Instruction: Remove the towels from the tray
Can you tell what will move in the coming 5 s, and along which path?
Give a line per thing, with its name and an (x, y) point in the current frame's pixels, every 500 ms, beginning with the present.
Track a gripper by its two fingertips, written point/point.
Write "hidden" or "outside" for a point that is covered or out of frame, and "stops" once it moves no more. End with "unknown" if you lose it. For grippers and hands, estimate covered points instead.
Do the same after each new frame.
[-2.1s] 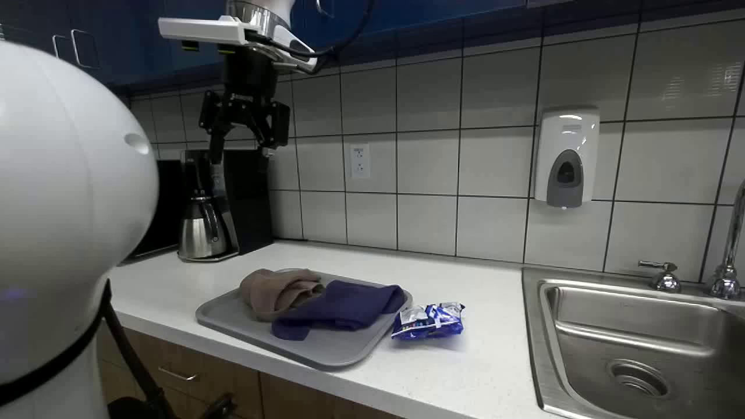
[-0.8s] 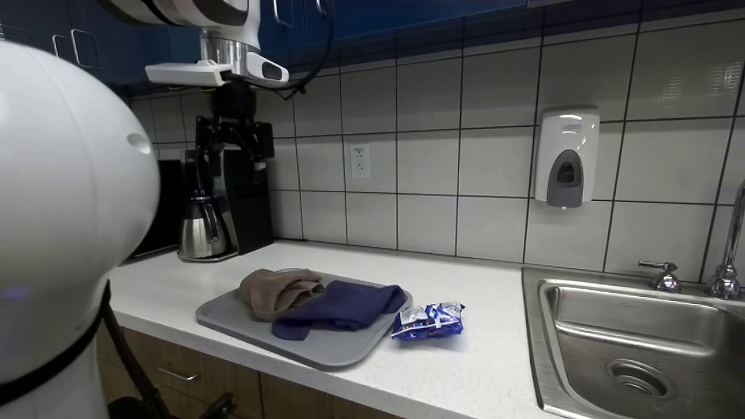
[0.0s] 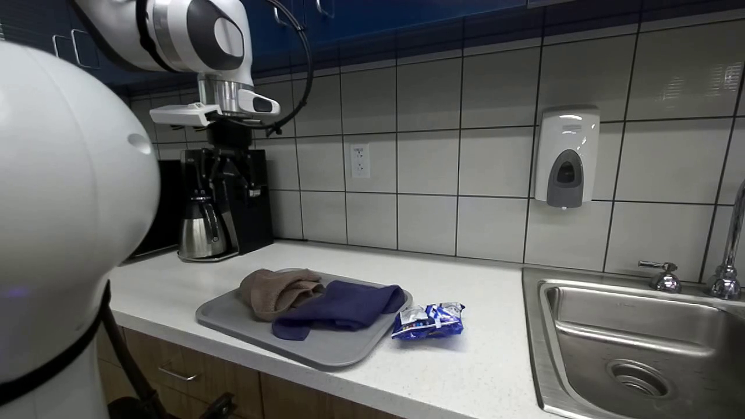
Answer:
brown towel: (281, 292) (281, 292) (281, 292) (281, 292) (281, 292) (281, 292) (284, 294) (285, 296) (285, 287) (286, 258) (274, 232)
gripper: (253, 207)/(221, 201) (261, 225)/(230, 219) (271, 242)/(239, 236) (277, 261)/(245, 255) (283, 276)/(253, 269) (287, 286)/(258, 279) (288, 297)/(259, 289) (285, 301)/(264, 295) (279, 290)/(275, 288) (278, 258)/(276, 257) (265, 230)/(263, 230)

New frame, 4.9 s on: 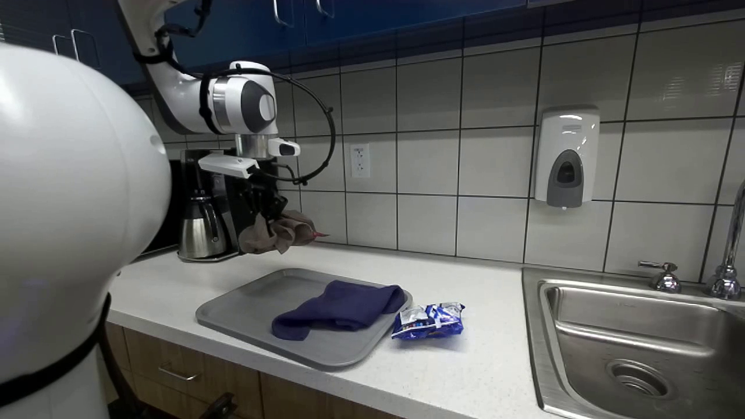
brown towel: (277, 234) (254, 222) (231, 222) (212, 235) (208, 255) (209, 266) (209, 272) stops
gripper: (268, 233)/(266, 232) (244, 221)/(242, 220) (220, 222)/(217, 222) (202, 231)/(199, 231) (201, 254)/(198, 254) (204, 265)/(202, 265) (210, 263)/(195, 259) (225, 240)/(197, 234) (241, 229)/(213, 223) (255, 226)/(227, 220) (271, 235)/(241, 227)

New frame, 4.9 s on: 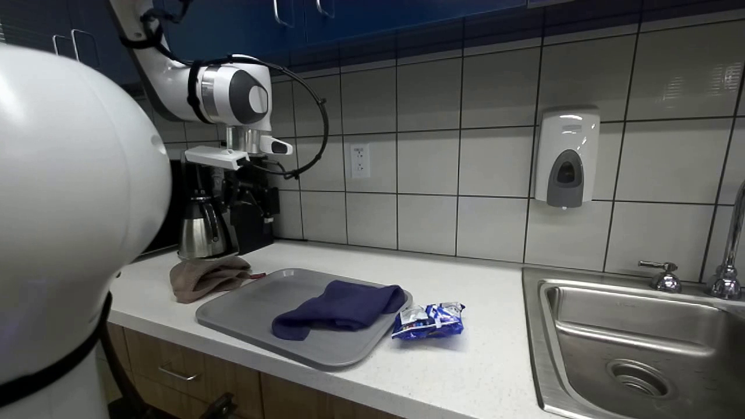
gripper: (265, 232)/(236, 225) (291, 243)/(260, 234) (321, 253)/(287, 243) (340, 265)/(304, 253) (346, 272)/(309, 260) (350, 287)/(313, 276) (356, 297)/(319, 288) (363, 308)/(328, 298) (368, 312)/(334, 301) (361, 318)/(339, 311) (350, 315)/(346, 314)

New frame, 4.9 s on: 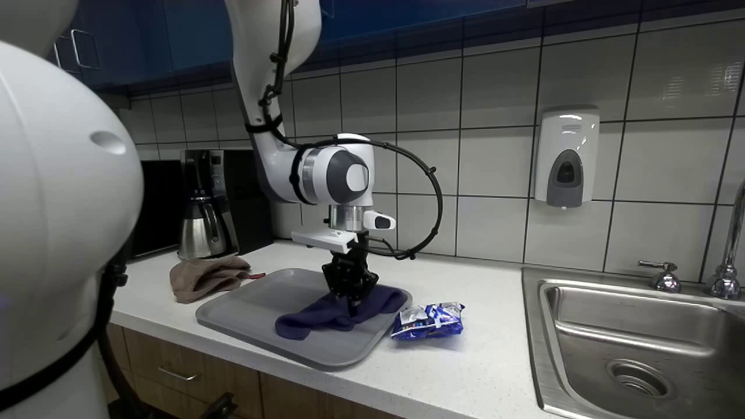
purple towel: (342, 310) (347, 300) (352, 290) (361, 281) (379, 274) (398, 270) (417, 271) (436, 271) (453, 270) (465, 268) (465, 271)
gripper: (352, 316)/(344, 313) (349, 310)/(345, 309) (349, 285)/(345, 283) (357, 262)/(353, 261) (378, 258)/(374, 257) (392, 255)/(389, 254) (413, 258)/(409, 257) (435, 261)/(431, 260) (451, 260)/(447, 259) (463, 259)/(459, 258) (461, 264)/(457, 263)

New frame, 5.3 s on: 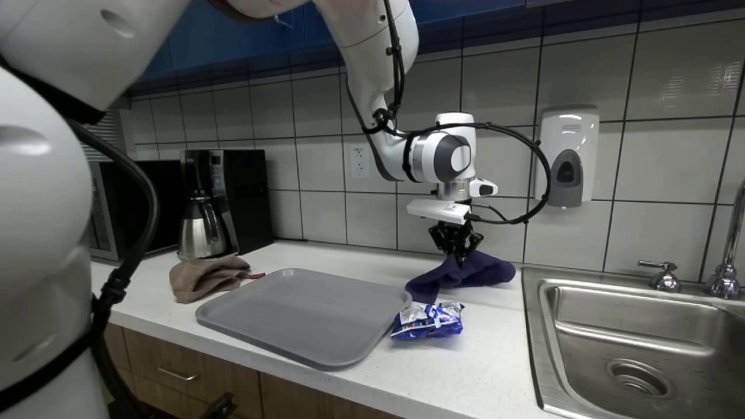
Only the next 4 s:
gripper: (459, 269)/(452, 268) (466, 270)/(441, 264) (461, 265)/(429, 257) (444, 261)/(413, 254) (422, 256)/(390, 249) (397, 251)/(365, 244) (378, 243)/(346, 237) (362, 237)/(329, 232) (347, 232)/(313, 229)

